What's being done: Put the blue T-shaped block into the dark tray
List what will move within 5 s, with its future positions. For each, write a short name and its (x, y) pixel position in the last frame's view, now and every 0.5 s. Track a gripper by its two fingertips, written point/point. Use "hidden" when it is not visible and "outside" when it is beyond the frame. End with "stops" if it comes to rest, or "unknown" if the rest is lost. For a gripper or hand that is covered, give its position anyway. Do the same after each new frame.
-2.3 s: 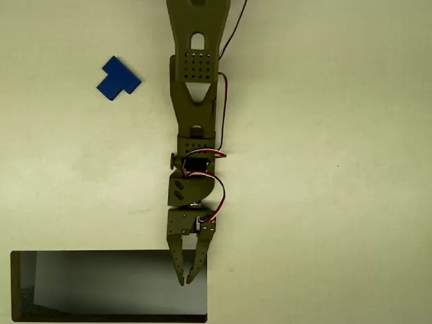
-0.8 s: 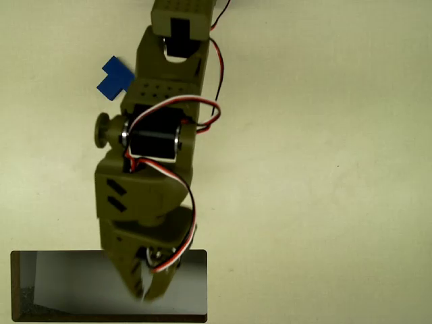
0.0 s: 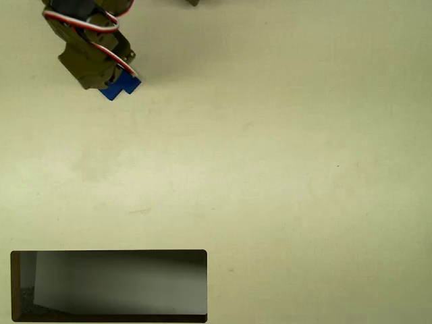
blue T-shaped block: (119, 79) (119, 79) (119, 79) (102, 98) (90, 113) (84, 120) (88, 129) (127, 149) (159, 164) (163, 164) (162, 168)
gripper: (111, 78)/(117, 76) (115, 35)/(121, 33) (140, 39)/(146, 38) (115, 72)/(120, 71) (89, 87)/(94, 85) (62, 75)/(67, 73) (50, 74)/(56, 72) (100, 121)/(105, 119) (143, 156)/(149, 155) (162, 144)/(167, 143) (174, 141)/(179, 140)

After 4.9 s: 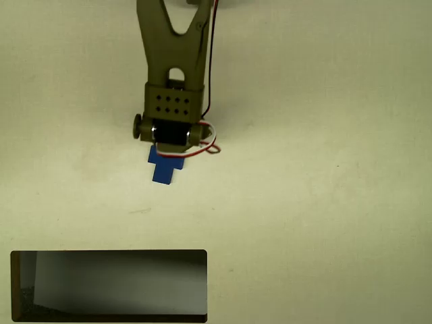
blue T-shaped block: (165, 163) (147, 186) (129, 208) (129, 208) (131, 214) (138, 232) hidden hidden hidden hidden hidden
gripper: (177, 135)/(182, 134) (160, 166)/(166, 165) (144, 196)/(149, 196) (128, 183)/(134, 182) (122, 191)/(127, 190) (134, 214)/(140, 212) (146, 234)/(152, 232) (157, 255)/(163, 253) (168, 275)/(174, 274) (171, 283)/(177, 282) (170, 283)/(177, 282)

